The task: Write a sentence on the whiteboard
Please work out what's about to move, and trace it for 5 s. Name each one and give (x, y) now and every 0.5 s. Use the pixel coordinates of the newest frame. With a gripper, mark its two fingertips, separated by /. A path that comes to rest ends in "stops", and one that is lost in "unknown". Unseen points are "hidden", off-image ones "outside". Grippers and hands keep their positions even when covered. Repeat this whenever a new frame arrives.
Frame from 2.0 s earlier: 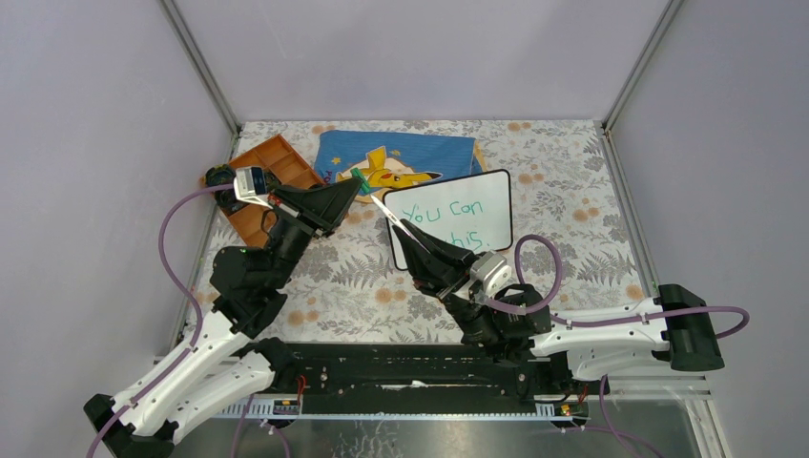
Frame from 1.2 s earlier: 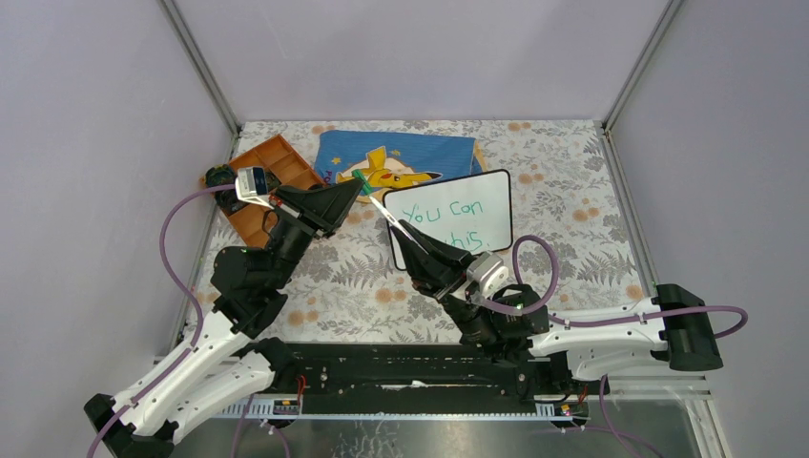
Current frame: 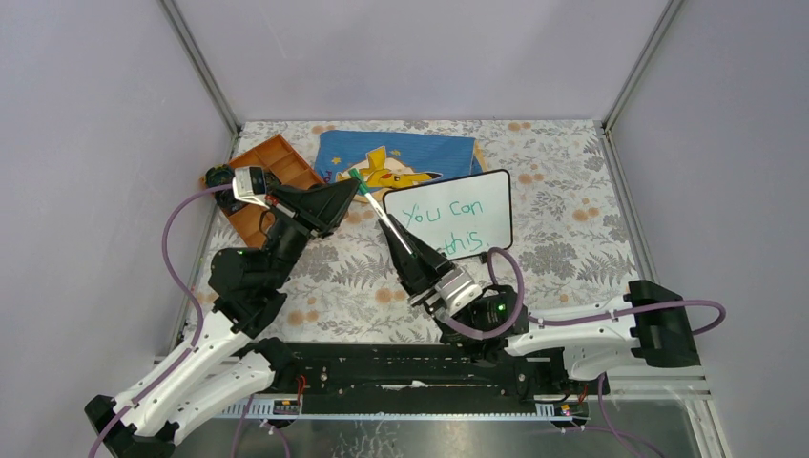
robot's left gripper: (362, 180)/(362, 180) (363, 175)/(363, 175) (371, 168)/(371, 168) (372, 165)/(372, 165) (372, 169)/(369, 170) (382, 169)/(369, 173) (366, 165)/(358, 168) (364, 166)/(362, 166) (366, 167)/(365, 167) (373, 166)/(371, 166) (377, 164)/(376, 164)

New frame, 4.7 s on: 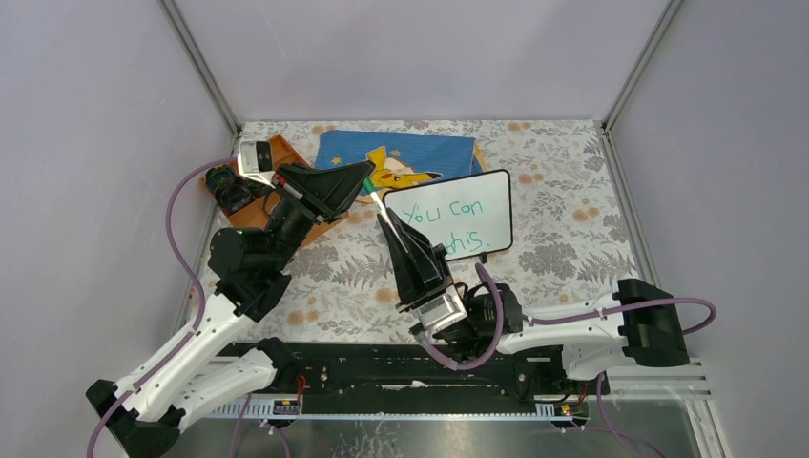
white marker: (386, 218) (382, 214) (379, 214) (389, 210) (396, 208) (397, 210) (397, 212) (391, 214) (379, 236) (369, 275) (363, 301)
green marker cap: (367, 181) (365, 176) (361, 176) (367, 173) (373, 172) (373, 177) (373, 179) (363, 179) (357, 203) (359, 247) (362, 275)
robot's left gripper: (376, 165)/(375, 165) (377, 161)/(375, 161) (374, 160)/(373, 159) (380, 179)/(375, 180) (387, 181)/(384, 181) (393, 183)/(392, 183) (393, 186)/(393, 186) (385, 187)/(385, 187) (359, 193)/(359, 193) (357, 263)/(357, 263) (365, 283)/(365, 283)
robot's right gripper: (381, 213)/(385, 210) (378, 208)/(383, 206) (374, 203)/(378, 201) (384, 202)/(388, 199) (396, 207)/(400, 205) (393, 209)/(396, 206) (391, 209)/(395, 206) (377, 240)/(411, 206) (406, 277)/(435, 231) (431, 271)/(466, 242) (441, 268)/(478, 243)

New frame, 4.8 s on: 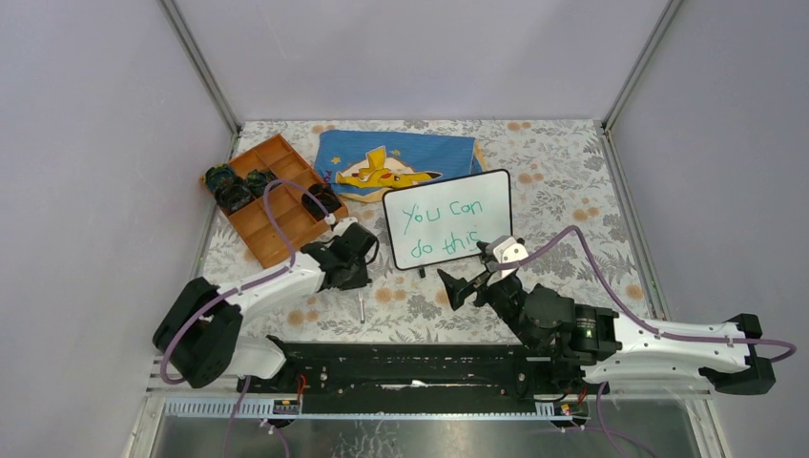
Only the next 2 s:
robot's left gripper: (362, 283)/(362, 283) (368, 284)/(368, 284) (367, 282)/(376, 280) (349, 272)/(380, 266) (331, 235)/(364, 224)
robot's right gripper: (439, 268)/(476, 243) (445, 268)/(483, 244) (445, 270)/(482, 246) (448, 269)/(485, 245) (464, 247)/(507, 231)

